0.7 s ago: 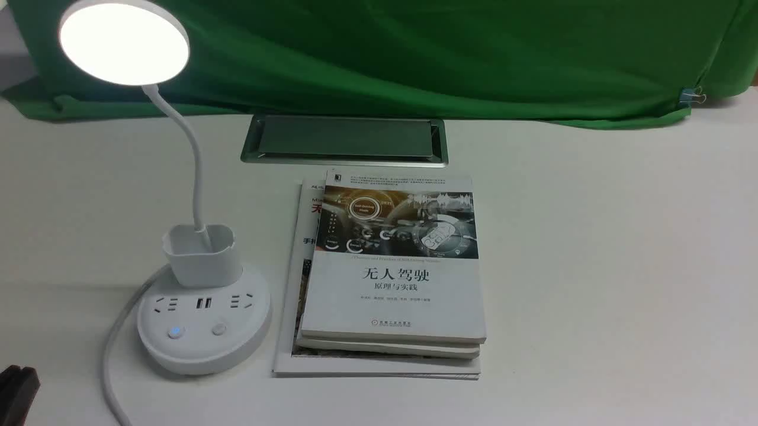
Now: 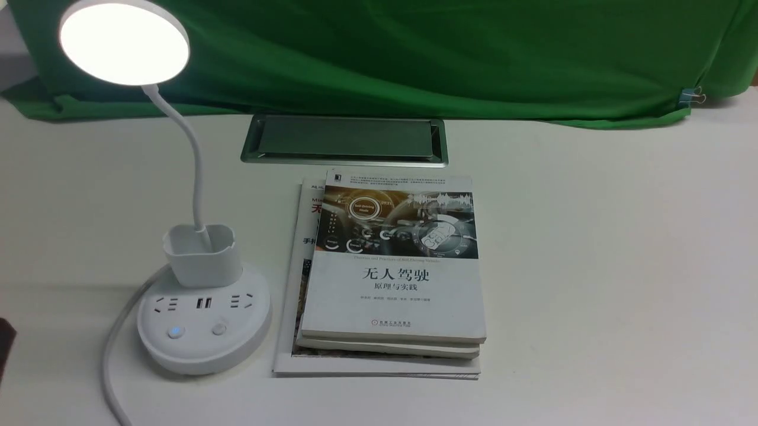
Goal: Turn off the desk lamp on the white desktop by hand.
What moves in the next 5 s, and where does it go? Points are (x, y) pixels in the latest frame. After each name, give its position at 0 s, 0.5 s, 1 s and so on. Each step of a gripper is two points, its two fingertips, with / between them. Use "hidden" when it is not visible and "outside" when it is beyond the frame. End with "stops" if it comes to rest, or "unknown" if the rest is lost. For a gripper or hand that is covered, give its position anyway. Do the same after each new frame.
robot's left gripper: outside outside (68, 260)/(70, 261) (218, 326)/(220, 327) (229, 319)/(231, 320) (230, 293)/(231, 294) (232, 329)/(233, 329) (227, 327)/(229, 327) (225, 309)/(227, 309) (223, 334)/(224, 335) (223, 329)/(225, 329)

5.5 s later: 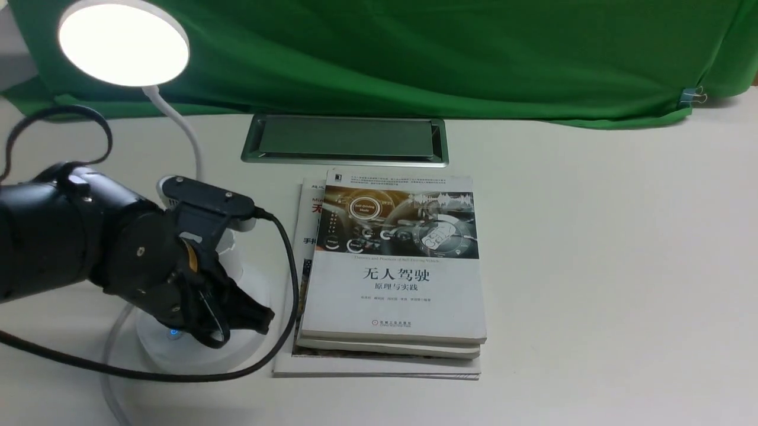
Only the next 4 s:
robot's left gripper: (224, 317)/(226, 317) (227, 321)/(229, 322) (175, 292)/(177, 293) (223, 334)/(225, 334) (228, 325)/(229, 326) (139, 285)/(141, 286) (78, 336)/(81, 337) (49, 387)/(51, 387) (38, 379)/(41, 380)

